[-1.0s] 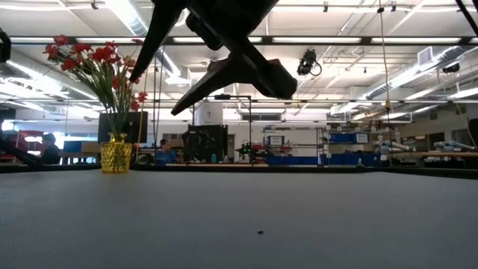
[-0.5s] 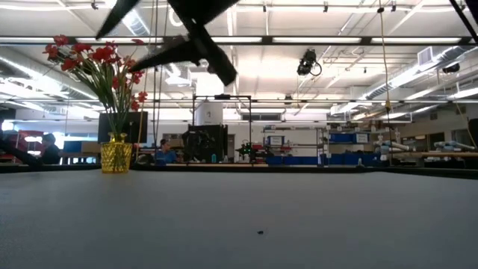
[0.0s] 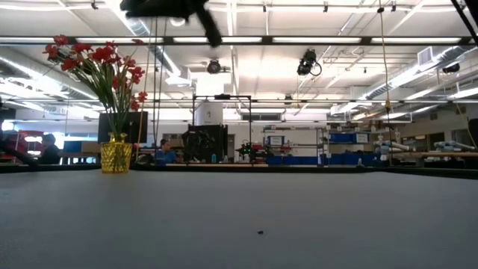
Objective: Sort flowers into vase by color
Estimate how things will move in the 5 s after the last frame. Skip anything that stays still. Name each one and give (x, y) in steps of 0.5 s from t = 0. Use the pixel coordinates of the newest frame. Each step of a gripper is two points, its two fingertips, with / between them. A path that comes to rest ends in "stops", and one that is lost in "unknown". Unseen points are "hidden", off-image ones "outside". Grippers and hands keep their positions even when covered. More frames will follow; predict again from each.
robot's left gripper: outside outside outside outside (138, 33)/(138, 33) (126, 28)/(126, 28) (125, 42)/(125, 42) (122, 55)/(122, 55) (124, 60)/(124, 60) (121, 69)/(121, 69) (116, 69)/(116, 68)
robot's right gripper: (118, 13)/(125, 22) outside outside outside (297, 21)/(297, 22) (325, 38)/(325, 38) (346, 65)/(346, 65) (359, 72)/(359, 72) (362, 72)/(362, 72) (365, 84)/(365, 84) (367, 89)/(366, 90)

